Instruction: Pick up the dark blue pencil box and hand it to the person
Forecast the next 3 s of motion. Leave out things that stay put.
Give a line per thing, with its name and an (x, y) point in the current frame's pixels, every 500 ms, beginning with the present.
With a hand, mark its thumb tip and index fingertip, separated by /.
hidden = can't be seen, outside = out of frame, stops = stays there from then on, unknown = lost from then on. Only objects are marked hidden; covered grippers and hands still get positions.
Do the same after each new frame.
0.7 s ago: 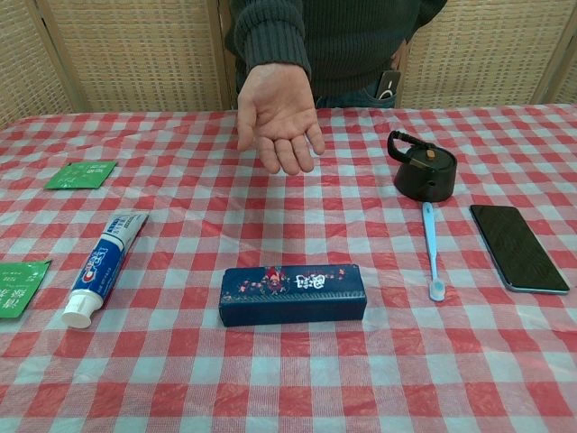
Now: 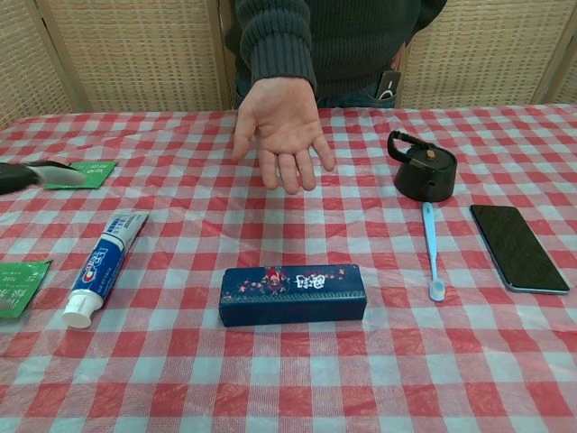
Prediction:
dark blue pencil box: (293, 295) (293, 295) (293, 295) (289, 278) (269, 203) (265, 125) (269, 137)
five-fingered robot hand: (11, 304)/(86, 179) (197, 309)/(253, 206) (278, 321)/(309, 262) (275, 302)/(301, 248) (253, 230)/(282, 170) (253, 152)/(275, 93) (258, 152)/(294, 49)
human hand: (236, 161)/(271, 189) (238, 162)/(271, 189) (242, 161)/(272, 186) (243, 160)/(271, 187) (239, 158)/(265, 187) (223, 154)/(244, 184) (216, 142)/(241, 177)

